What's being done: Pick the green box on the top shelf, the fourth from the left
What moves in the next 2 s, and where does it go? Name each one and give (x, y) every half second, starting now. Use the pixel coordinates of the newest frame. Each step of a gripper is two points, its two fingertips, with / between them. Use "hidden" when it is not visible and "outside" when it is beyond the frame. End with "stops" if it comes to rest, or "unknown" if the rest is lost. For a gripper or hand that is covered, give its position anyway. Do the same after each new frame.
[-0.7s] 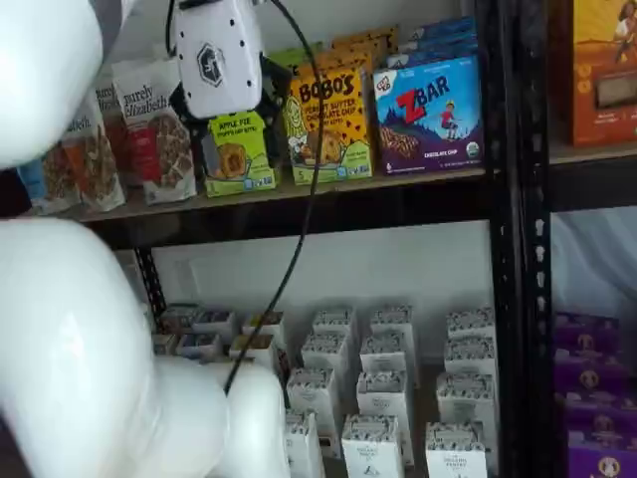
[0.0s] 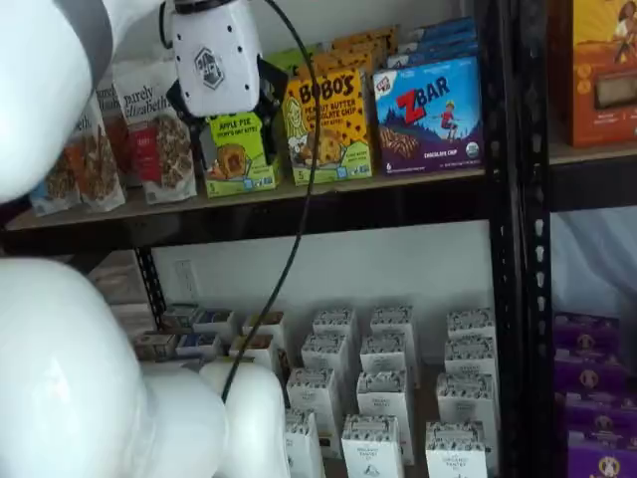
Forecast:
white gripper with black fingers: (203, 172)/(270, 164) (202, 168)/(265, 161) (199, 157)/(263, 147) (198, 144)/(259, 132) (194, 139)/(253, 128)

